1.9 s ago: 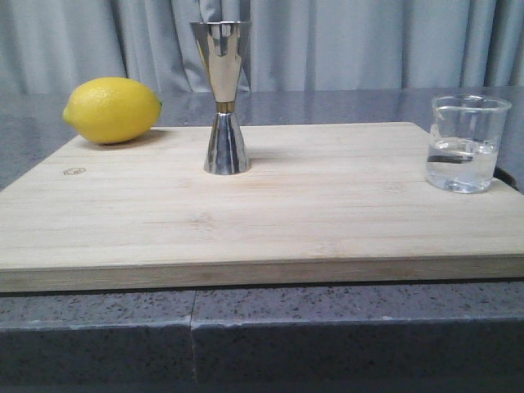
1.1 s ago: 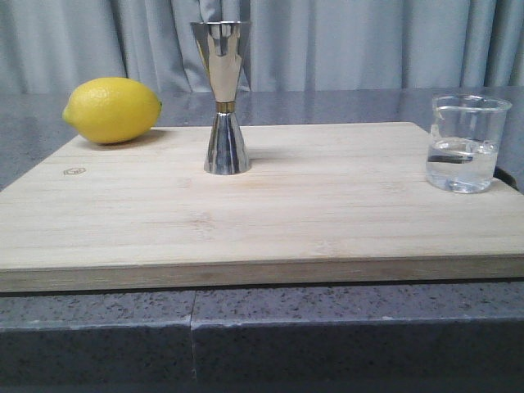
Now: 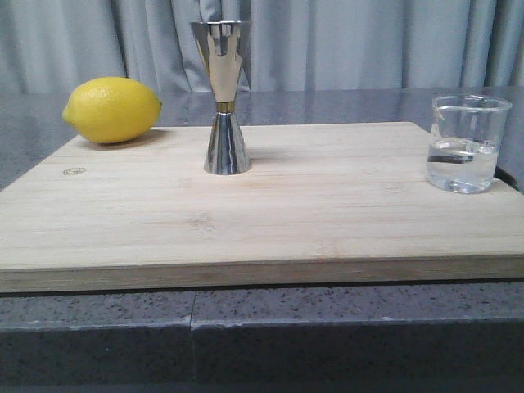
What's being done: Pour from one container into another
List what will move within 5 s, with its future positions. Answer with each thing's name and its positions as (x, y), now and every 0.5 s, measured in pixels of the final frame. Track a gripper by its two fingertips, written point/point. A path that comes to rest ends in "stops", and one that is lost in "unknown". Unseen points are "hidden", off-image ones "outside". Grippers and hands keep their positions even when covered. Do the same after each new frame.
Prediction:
robot's left gripper: outside outside outside outside outside outside outside (67, 36)/(81, 22) (161, 70)/(175, 65) (218, 95)/(241, 95) (253, 114)/(274, 116)

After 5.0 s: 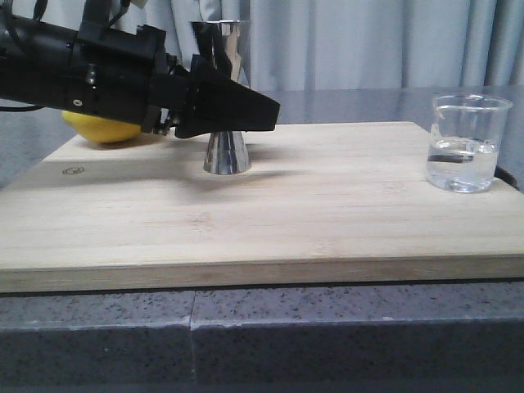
steel double-cone jigger: (224, 98) (226, 97) (231, 78) (235, 58) (233, 40) (225, 38) stops
robot's left gripper: (253, 114)/(274, 116) (267, 102)/(276, 102) (272, 86)/(280, 85) (279, 43)/(287, 41) outside (271, 25)/(278, 23) stops
robot's right gripper: outside outside outside outside outside outside (451, 37)/outside (452, 141)/outside (420, 164)/(495, 141) (411, 171)/(475, 151) (423, 166)/(464, 152)

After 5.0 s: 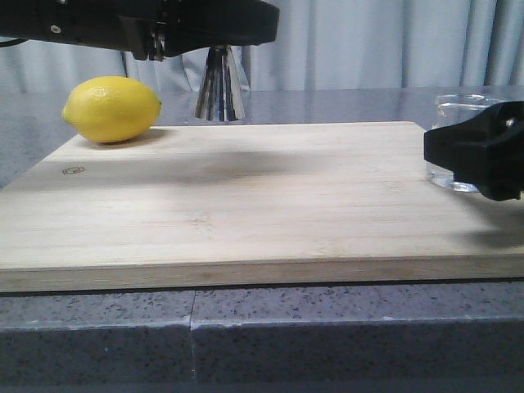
small clear glass beaker: (465, 144) (455, 128) (413, 42) hidden hidden hidden hidden hidden hidden hidden hidden
robot's right gripper: (423, 166)/(464, 152) (417, 159)/(459, 146) (377, 72)/(416, 63) outside outside outside outside outside outside outside outside

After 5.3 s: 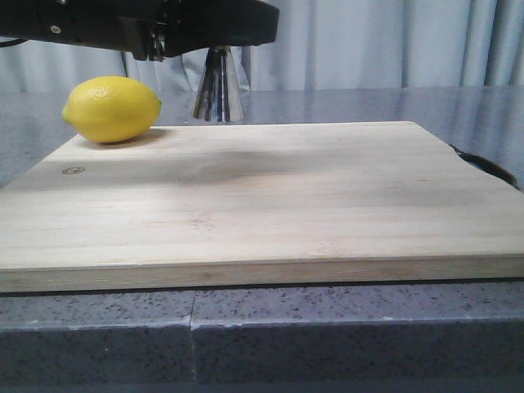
small clear glass beaker: hidden hidden hidden hidden (455, 18) (397, 101) (396, 114) stops
robot's right gripper: outside outside outside outside (405, 39)/(435, 29) (365, 125)/(388, 111) (360, 131)/(386, 118) (375, 88)/(420, 79) (433, 5)/(487, 4) outside outside

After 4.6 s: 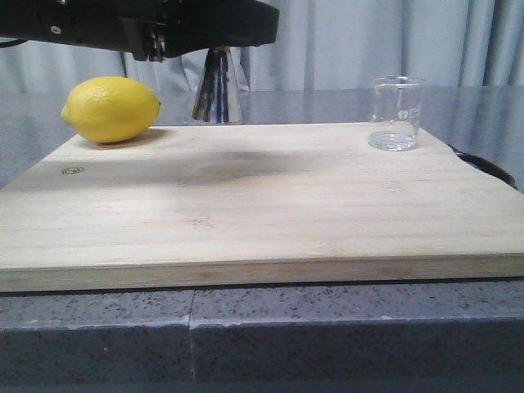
steel double-cone jigger: (222, 38) (222, 38) (222, 38) (222, 38) (222, 38) (222, 38) (224, 53) (228, 88) (222, 98) stops
robot's left gripper: (270, 26)/(277, 23) (270, 26)/(277, 23) (270, 26)/(277, 23) (270, 26)/(277, 23) (270, 26)/(277, 23) (270, 26)/(277, 23) (271, 45)/(278, 43) (273, 85)/(280, 87) (274, 99)/(280, 102) (268, 96)/(283, 102) (178, 54)/(192, 69)

